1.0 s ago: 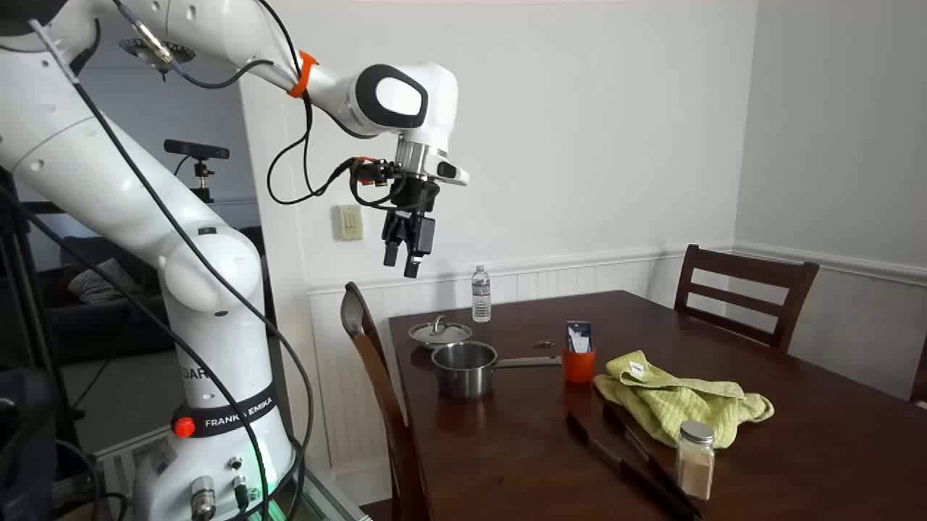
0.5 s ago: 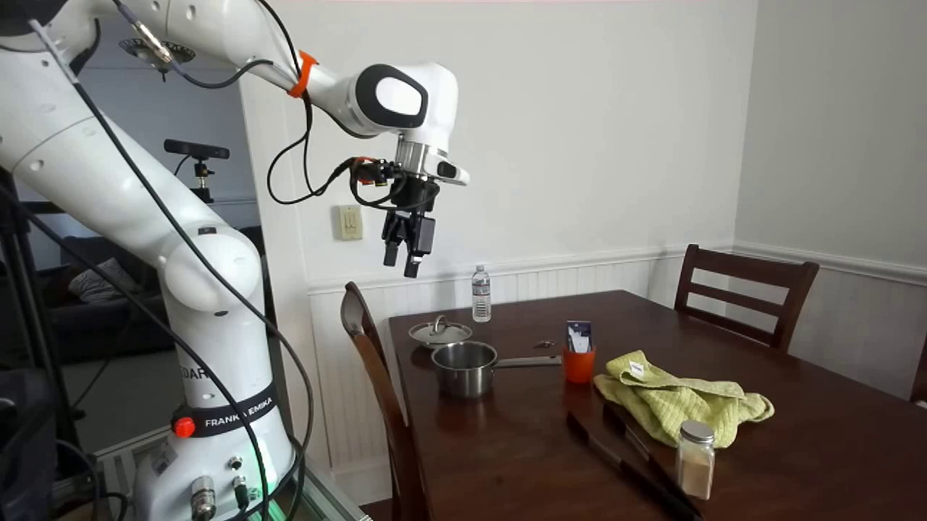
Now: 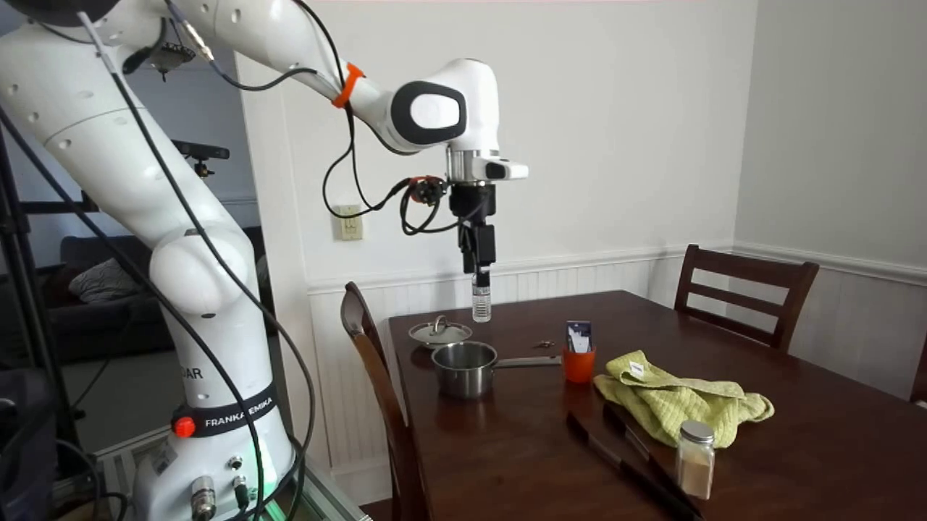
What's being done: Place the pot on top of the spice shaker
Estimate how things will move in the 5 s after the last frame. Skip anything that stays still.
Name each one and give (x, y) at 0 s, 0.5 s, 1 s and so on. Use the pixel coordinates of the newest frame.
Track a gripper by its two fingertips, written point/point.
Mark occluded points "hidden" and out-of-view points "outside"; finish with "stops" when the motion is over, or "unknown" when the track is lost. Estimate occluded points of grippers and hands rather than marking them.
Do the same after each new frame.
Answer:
steel pot with long handle: (472, 369) (472, 369) (472, 369) (472, 369) (472, 369) (472, 369) (472, 367) (476, 363) (500, 368) (513, 374) (543, 362)
gripper: (482, 285)/(469, 273) (539, 313)/(534, 300) (521, 324)/(530, 311) (483, 366)/(501, 357) (486, 366)/(504, 356) (492, 370)/(509, 359) (499, 370)/(507, 363) (502, 366)/(507, 362) (513, 356)/(523, 354) (520, 371)/(535, 370) (543, 359)/(560, 359)

